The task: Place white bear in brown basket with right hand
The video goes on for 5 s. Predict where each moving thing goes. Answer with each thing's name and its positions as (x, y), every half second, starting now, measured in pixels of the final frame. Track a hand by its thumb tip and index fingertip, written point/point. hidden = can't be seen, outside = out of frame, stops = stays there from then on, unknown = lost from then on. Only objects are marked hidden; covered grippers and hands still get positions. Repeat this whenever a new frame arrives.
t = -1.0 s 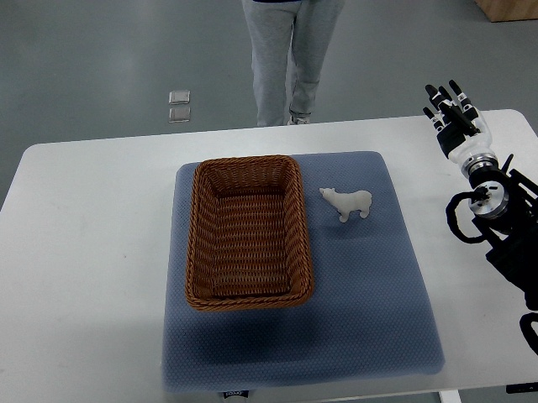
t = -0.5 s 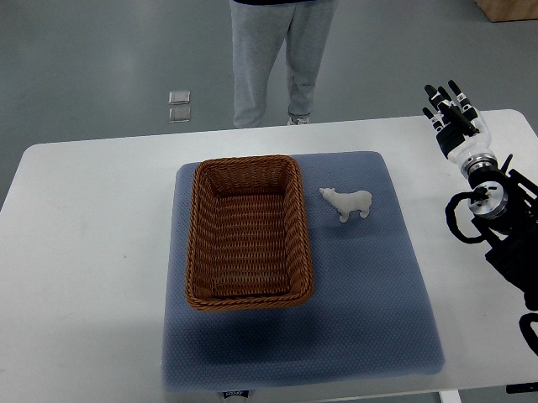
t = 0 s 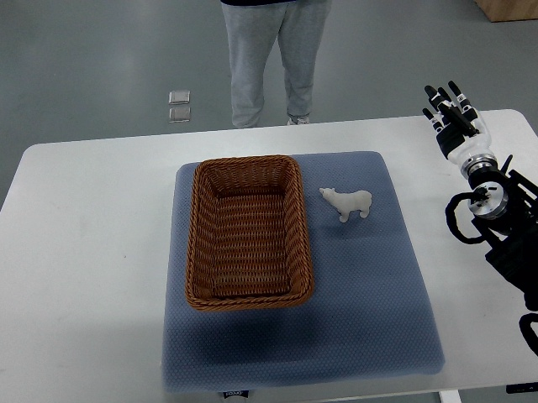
white toy bear: (347, 203) (347, 203) (347, 203) (347, 203) (347, 203) (347, 203) (347, 203) (347, 203) (347, 203) (349, 201) (346, 177)
right robot hand: (434, 101)/(429, 88) (438, 97)/(432, 85) (435, 86)/(429, 74) (383, 87)/(392, 43) (369, 153)/(343, 101) (381, 199)/(337, 159) (369, 218)/(324, 180) (362, 219)/(324, 184) (358, 218)/(327, 186) (355, 212)/(336, 187) (351, 188)/(334, 163)

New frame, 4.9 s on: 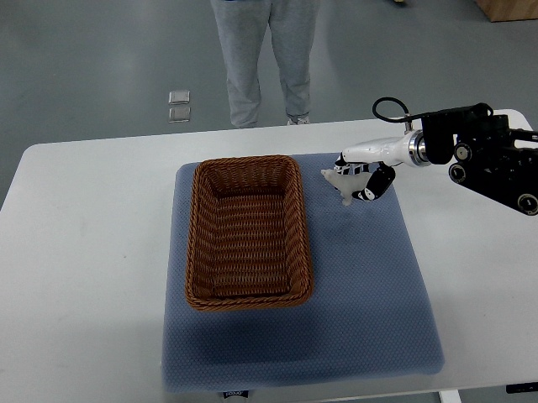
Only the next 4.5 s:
white toy bear: (350, 185) (320, 151) (265, 168) (251, 189) (254, 198) (256, 200) stops
right robot hand: (354, 196)/(337, 170) (327, 163)/(309, 137) (276, 180)/(253, 155) (260, 201)/(238, 176) (264, 210)/(241, 186) (268, 210)/(238, 181) (271, 208)/(233, 173) (284, 193)/(247, 153) (321, 136)/(314, 97) (356, 82)/(377, 44)

